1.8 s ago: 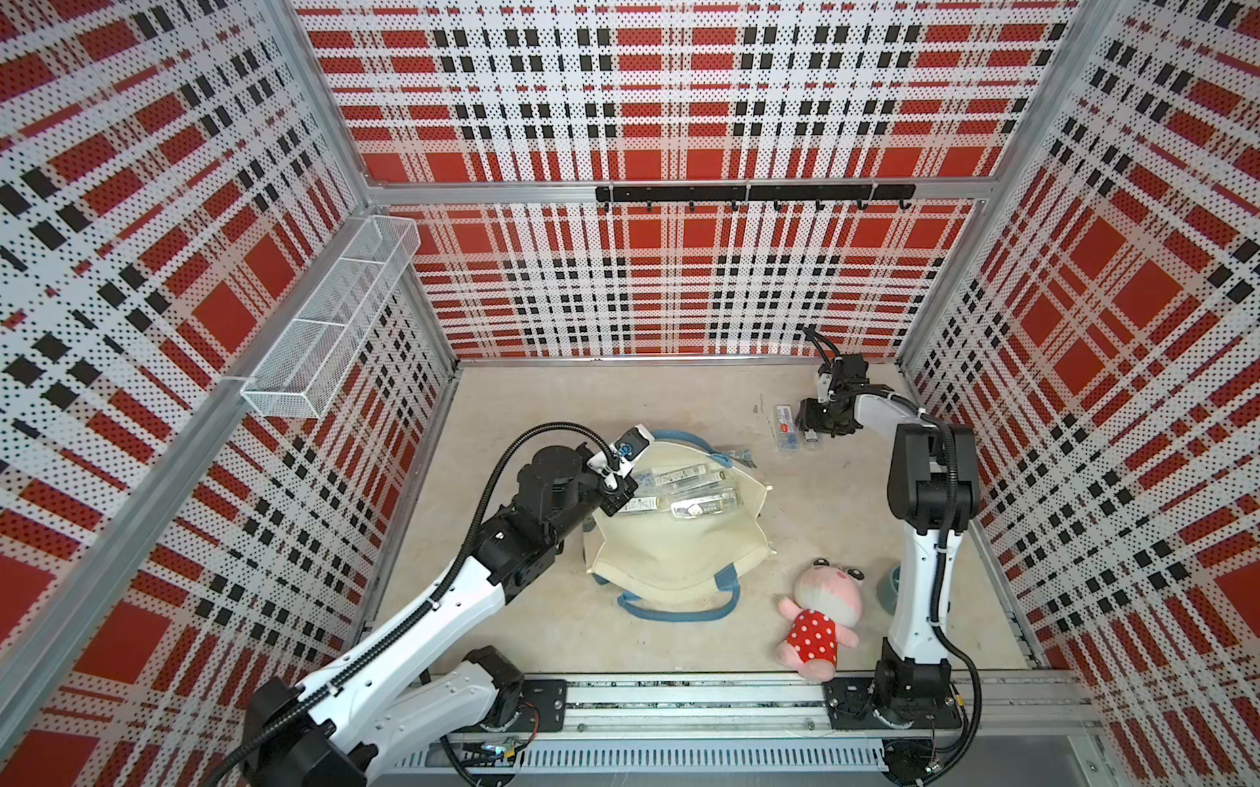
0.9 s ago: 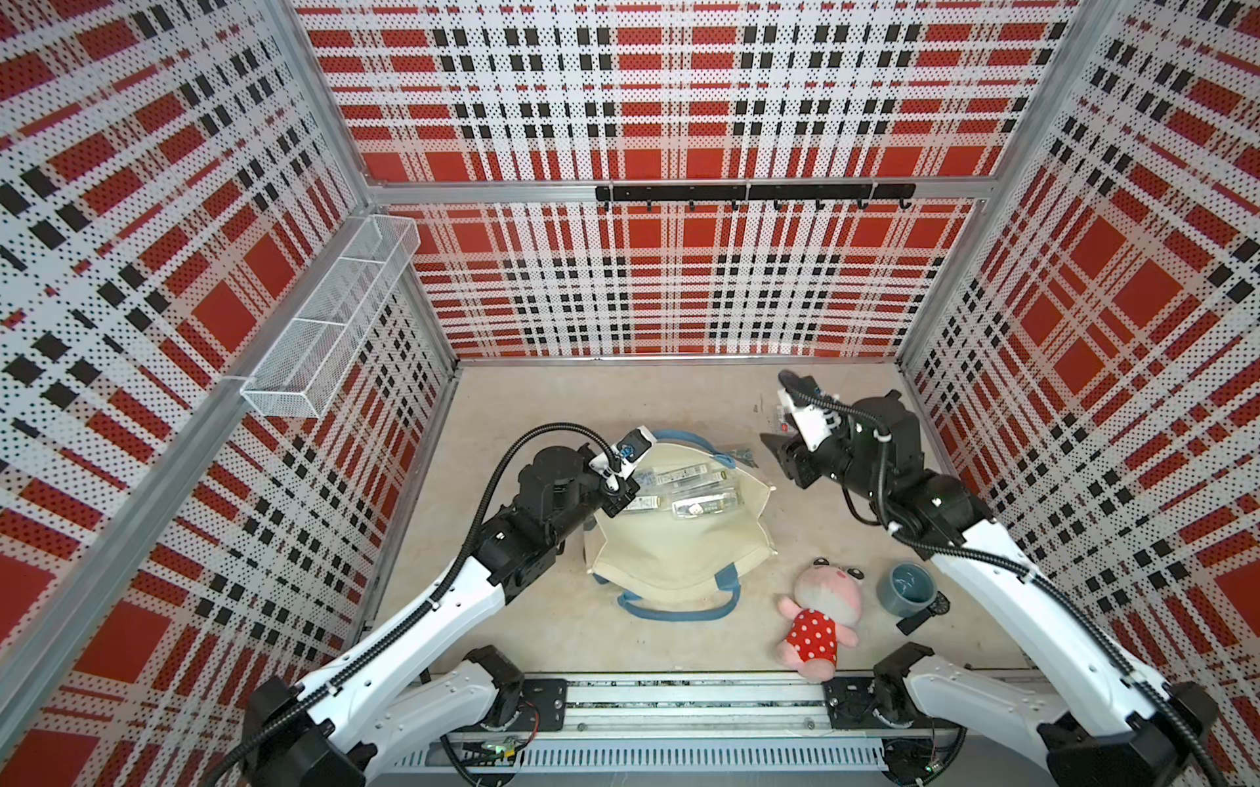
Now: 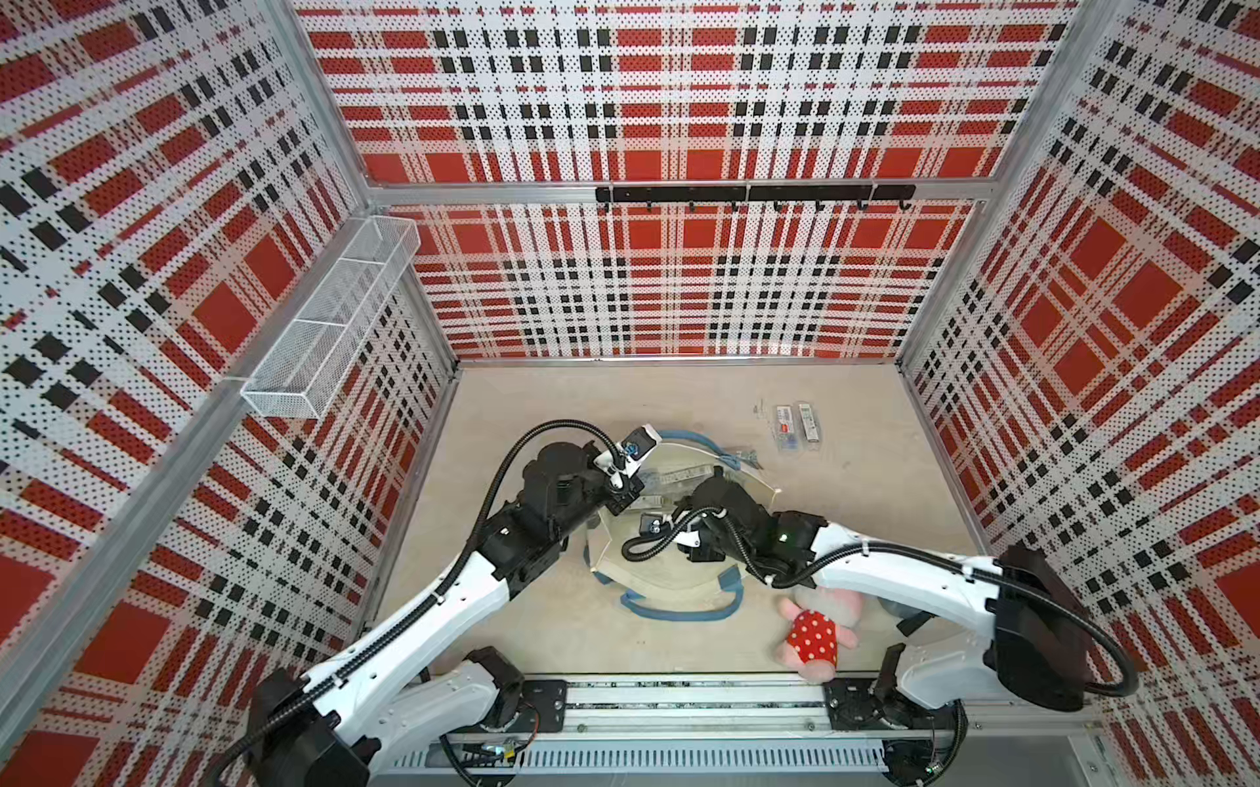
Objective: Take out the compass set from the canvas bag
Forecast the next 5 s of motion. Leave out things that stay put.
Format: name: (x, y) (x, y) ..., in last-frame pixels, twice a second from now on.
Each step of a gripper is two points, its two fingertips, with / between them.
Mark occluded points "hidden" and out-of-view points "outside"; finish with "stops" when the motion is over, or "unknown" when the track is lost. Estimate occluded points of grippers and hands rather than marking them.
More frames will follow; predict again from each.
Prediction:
robot's right gripper: (677, 526)/(679, 502) (690, 526)/(694, 499) (686, 493)/(697, 466) (668, 497)/(678, 482) (660, 525)/(673, 504) (693, 521)/(703, 491) (694, 504)/(699, 488) (689, 499)/(696, 481) (686, 487)/(690, 478) (682, 500)/(685, 490) (686, 520)/(690, 510)

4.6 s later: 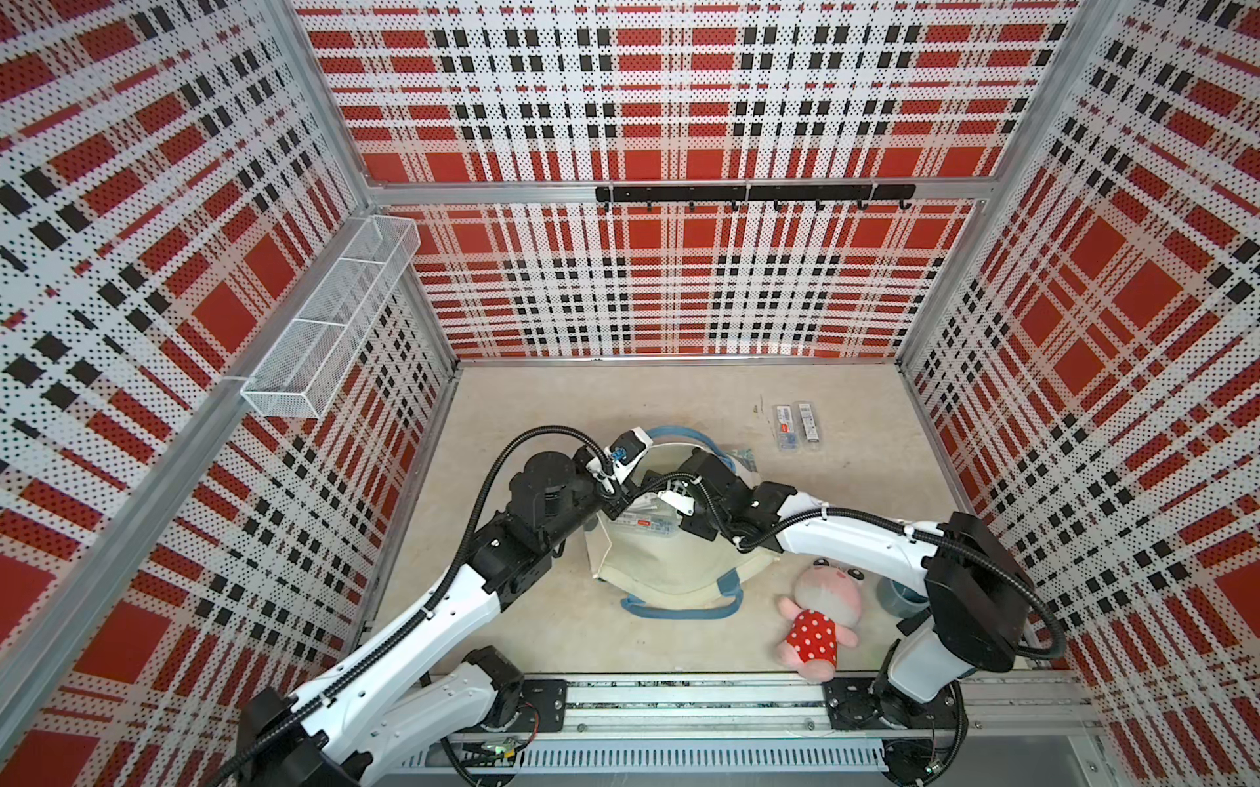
clear compass case with white label 2: hidden hidden (681, 508) (713, 429) (794, 391) (842, 422) stops
robot's right gripper: (683, 503)/(687, 494) (688, 521)/(692, 511) (686, 538)/(688, 527) (665, 466)/(670, 453) (807, 368)/(817, 365) (839, 421)/(848, 420) (839, 409)/(851, 409) (832, 416)/(852, 416) (846, 417)/(872, 428) (838, 411)/(858, 420) (834, 412)/(852, 419)

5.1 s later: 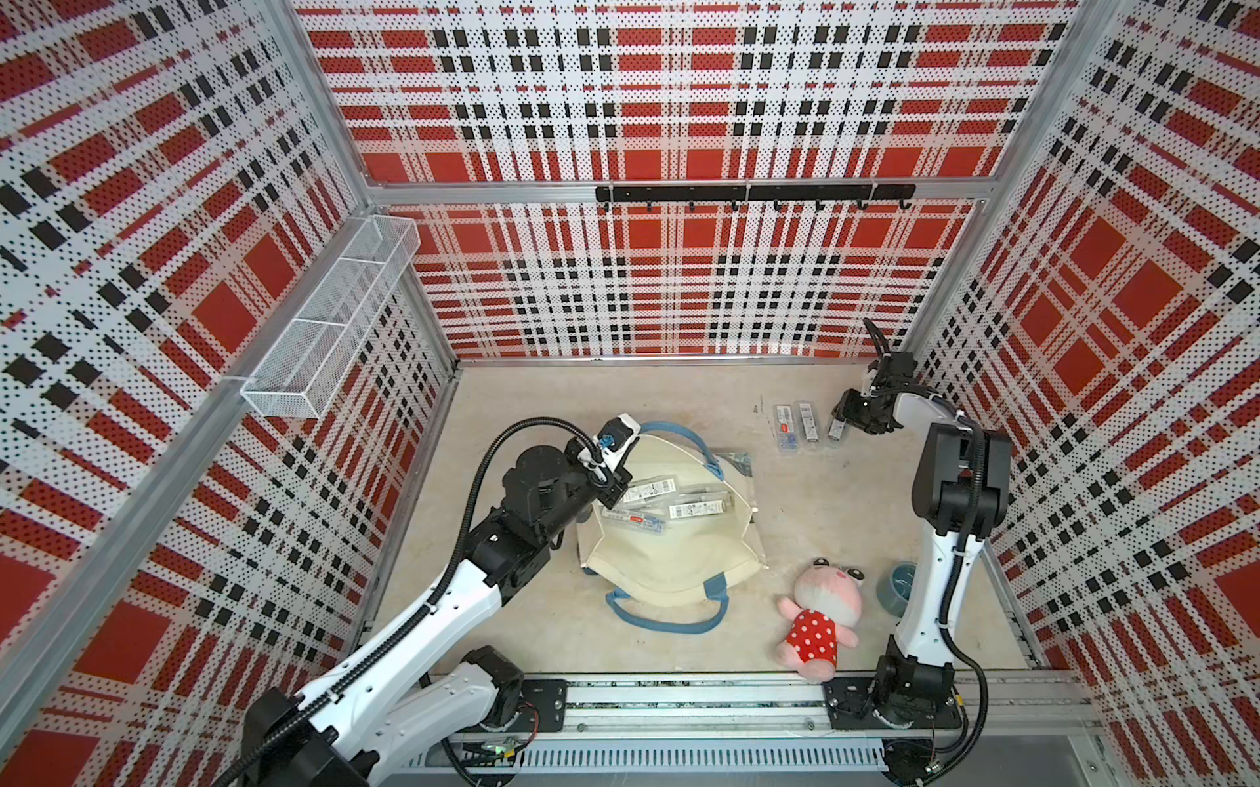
clear compass case with red and blue insert: (636, 521) (637, 521) (643, 525) (648, 528) hidden hidden hidden hidden hidden (846, 398) (865, 428)
robot's right gripper: (833, 411)/(851, 419) (826, 408)/(844, 415) (754, 445)/(776, 426) (665, 554)/(667, 532) (647, 551)/(647, 532) (640, 534)/(640, 521) (644, 539)/(644, 530) (656, 541)/(657, 531) (726, 440)/(732, 430) (855, 416)/(864, 417) (861, 419)/(871, 421)

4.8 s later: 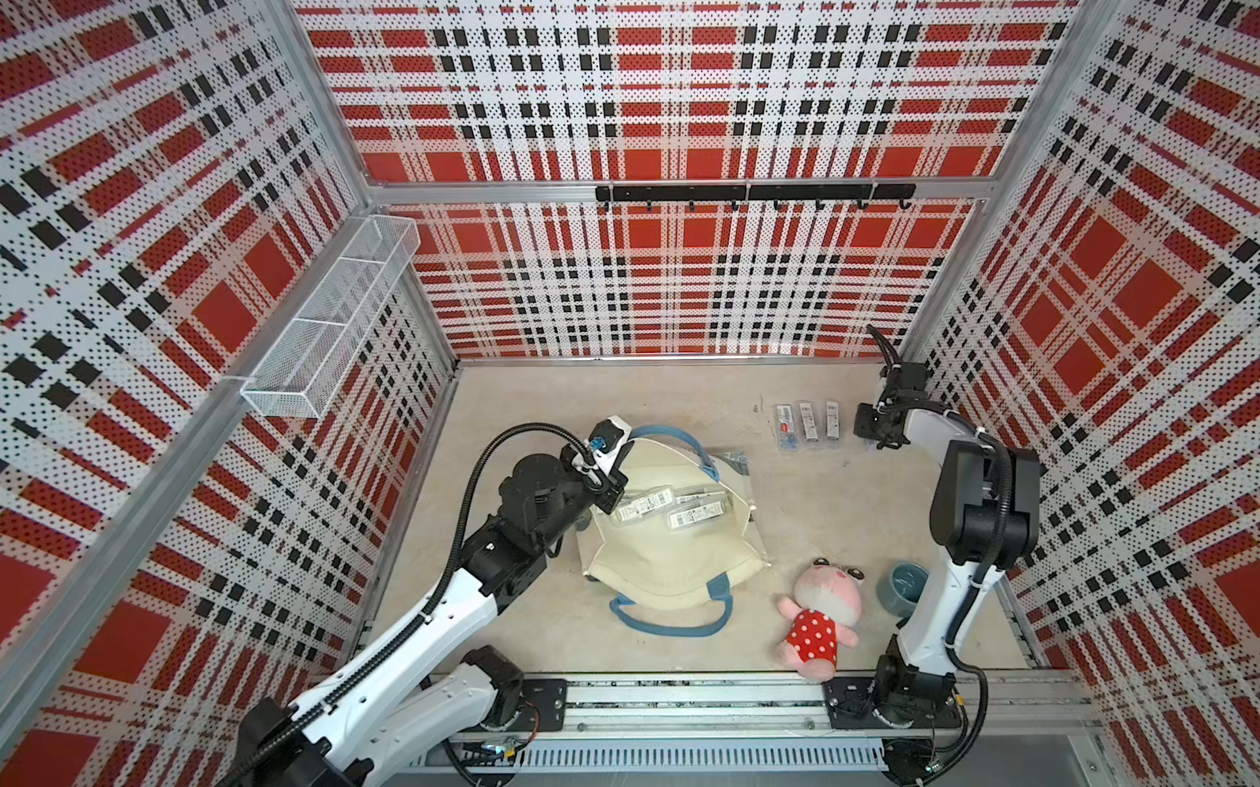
cream canvas bag with blue handles: (673, 529) (673, 529) (673, 529) (673, 529) (673, 529) (667, 517) (656, 507) (672, 538) (681, 555) (679, 550) (676, 543)
clear compass case with white label 3: (697, 515) (699, 515) (699, 515) (699, 515) (699, 515) hidden hidden (701, 551) (702, 549) (702, 539) (701, 531)
clear compass case with white label 4: (644, 504) (646, 504) (646, 504) (646, 504) (647, 504) (649, 483) (648, 475) (649, 504) (651, 518) stops
robot's left gripper: (628, 441)/(631, 443) (630, 442)/(633, 444) (631, 442)/(634, 444) (631, 442)/(634, 445) (632, 443)/(635, 445) (633, 445)/(636, 447) (634, 447)/(637, 449) (639, 453)/(642, 455) (638, 454)/(641, 456) (635, 454)/(641, 459) (644, 426)/(676, 469)
robot's right gripper: (865, 426)/(873, 427) (857, 421)/(870, 424) (849, 418)/(864, 421) (841, 417)/(857, 420) (761, 449)/(776, 437) (675, 546)/(675, 524) (681, 522)/(682, 495) (673, 526)/(690, 499) (689, 501)/(717, 467) (730, 501)/(737, 493) (720, 475)/(721, 474)

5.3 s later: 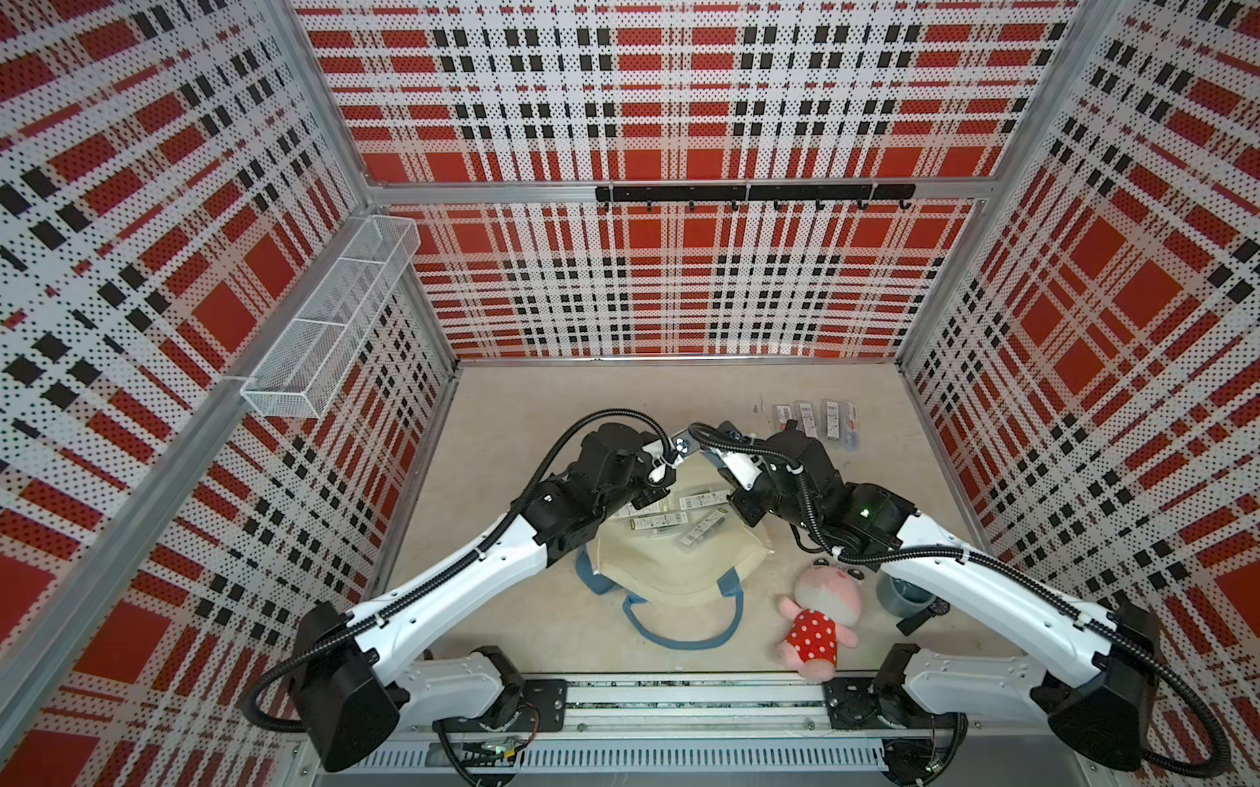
clear compass case with white label 3: (701, 529) (693, 525) hidden (695, 502) hidden hidden hidden hidden hidden hidden hidden
clear compass case with white label 4: (659, 519) (652, 519) (646, 508) (658, 494) (649, 501) hidden hidden hidden hidden (638, 504) hidden
robot's left gripper: (660, 439)/(673, 462) (657, 443)/(659, 445) (658, 436)/(659, 438) (657, 437)/(658, 439) (658, 434)/(660, 436) (655, 429)/(657, 431) (656, 433)/(658, 434) (655, 437)/(656, 438) (656, 430)/(658, 432) (650, 423)/(652, 425) (657, 431)/(659, 433)
robot's right gripper: (722, 470)/(723, 469) (713, 474)/(724, 459) (669, 544)/(671, 532) (709, 546)/(713, 533) (673, 499)/(697, 492) (675, 482)/(708, 485) (684, 493)/(709, 498) (653, 509)/(670, 507) (654, 509)/(679, 497) (650, 516)/(675, 502) (657, 570)/(669, 539)

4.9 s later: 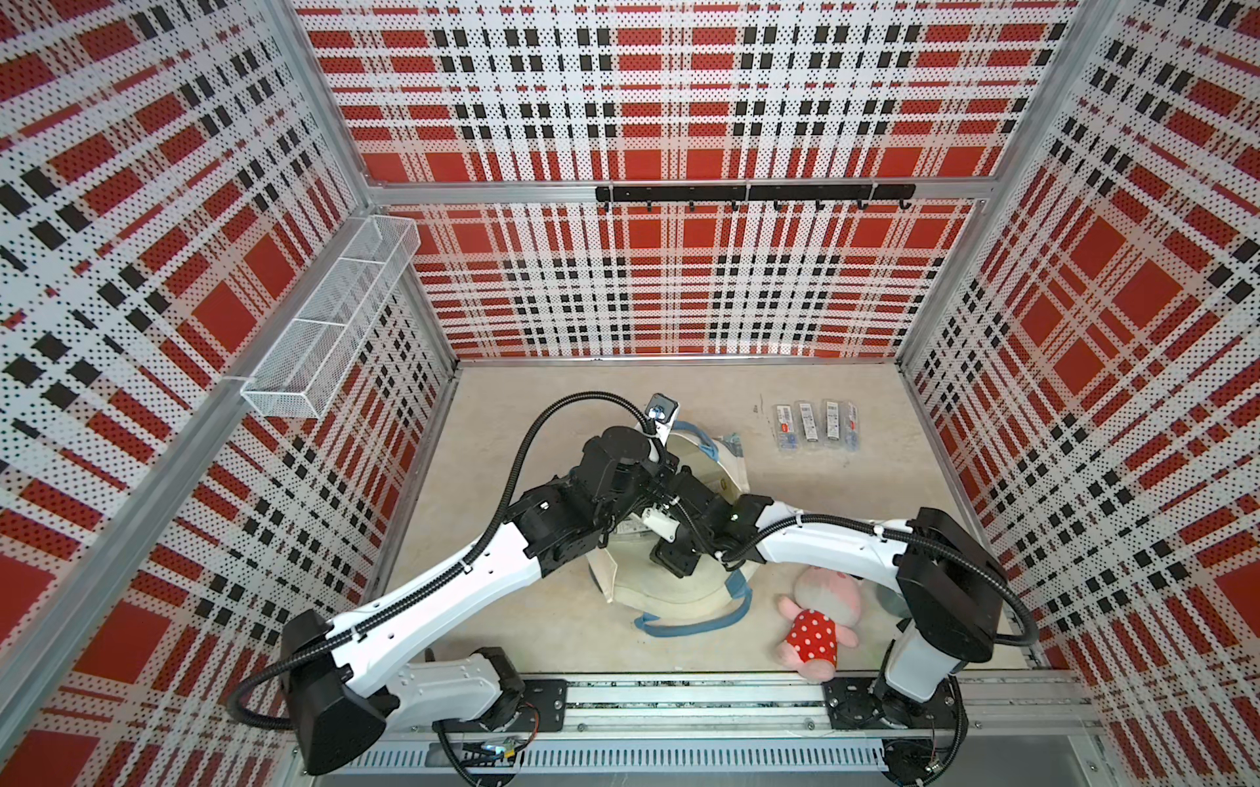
cream canvas bag with blue handles: (671, 527) (663, 522) (656, 517) (667, 521) (667, 521) (653, 519) (644, 517) (637, 513) (637, 515) (647, 519) (652, 519)
clear compass case with white label 4: hidden hidden (665, 472) (638, 512) (634, 514) (625, 510) (620, 508) hidden (620, 506) stops
robot's left gripper: (659, 434)/(661, 435) (643, 426)/(645, 427) (631, 425)/(634, 425) (643, 431)/(645, 432) (642, 433)/(644, 434) (641, 437)/(643, 438) (634, 434)/(637, 435) stops
robot's right gripper: (651, 561)/(666, 533) (636, 533)/(655, 506) (611, 529)/(635, 515) (673, 528)/(697, 522) (664, 506)/(692, 505) (654, 507)/(682, 509) (639, 507)/(671, 507) (630, 503)/(662, 501) (642, 507)/(663, 504) (658, 523)/(679, 516) (657, 516)/(677, 506)

